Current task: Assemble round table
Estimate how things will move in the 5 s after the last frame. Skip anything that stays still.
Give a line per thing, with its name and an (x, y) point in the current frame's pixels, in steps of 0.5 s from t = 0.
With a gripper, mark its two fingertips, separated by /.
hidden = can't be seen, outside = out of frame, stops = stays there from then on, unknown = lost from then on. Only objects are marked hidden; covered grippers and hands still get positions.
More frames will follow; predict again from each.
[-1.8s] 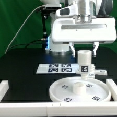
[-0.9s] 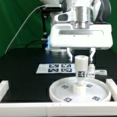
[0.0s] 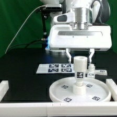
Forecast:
white cylindrical table leg: (80, 70) (80, 71) (80, 73) (79, 76) (79, 76) (79, 76) (79, 76) (79, 76) stops
gripper: (74, 62)/(86, 63) (73, 63)/(86, 63) (73, 66)/(86, 67) (73, 68)/(86, 69) (68, 68)/(88, 68) (73, 66)/(94, 65) (71, 70)/(92, 69) (75, 70)/(88, 70) (75, 70)/(86, 72) (77, 69)/(83, 72) (76, 69)/(86, 73)

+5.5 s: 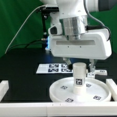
gripper: (72, 70)/(90, 72) (70, 72)/(91, 70) (72, 73)/(91, 69) (75, 72)/(87, 70) (73, 71)/(86, 72) (75, 71)/(83, 73) (72, 70)/(92, 71) (70, 72)/(89, 70) (69, 73)/(88, 70) (73, 72)/(86, 72) (74, 71)/(83, 74)

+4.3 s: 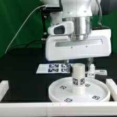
gripper: (72, 72)/(85, 71) (73, 72)/(85, 73) (77, 71)/(83, 74) (73, 71)/(90, 74) (71, 72)/(91, 72) (72, 74)/(90, 71) (71, 74)/(87, 71) (74, 73)/(86, 72) (74, 73)/(87, 74) (76, 72)/(84, 74) (79, 71)/(82, 75)

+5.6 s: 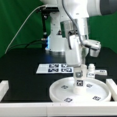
gripper: (83, 71)/(80, 76) (76, 72)/(86, 76) (73, 72)/(91, 74) (70, 74)/(91, 73) (68, 74)/(86, 71) (73, 76)/(90, 72) (75, 75)/(87, 74) (74, 74)/(86, 75) (75, 74)/(85, 76) (74, 73)/(86, 77) (82, 60)/(97, 62)

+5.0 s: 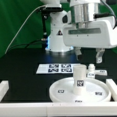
gripper: (82, 60)/(97, 62) (86, 57)/(104, 58) (91, 56)/(109, 56) (88, 59)/(108, 58) (88, 59)/(107, 58) (88, 57)/(106, 56) (86, 63)/(102, 61) (84, 61)/(100, 60) (86, 61)/(102, 62) (87, 62)/(102, 63) (86, 65)/(101, 67)

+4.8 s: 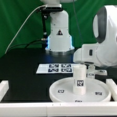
white cross-shaped table base: (91, 71) (91, 72) (91, 72) (88, 64) (82, 52) (70, 48) (60, 48) (47, 52) (37, 57) (33, 65) (29, 73)
gripper: (87, 64)/(102, 66) (85, 66)/(100, 68) (89, 67)/(94, 68) (90, 60)/(95, 61) (76, 46)/(81, 46) (70, 46)/(76, 46) (52, 48)/(58, 47) (44, 51)/(50, 50) (31, 57)/(37, 55) (28, 61)/(35, 60) (24, 74)/(31, 73)

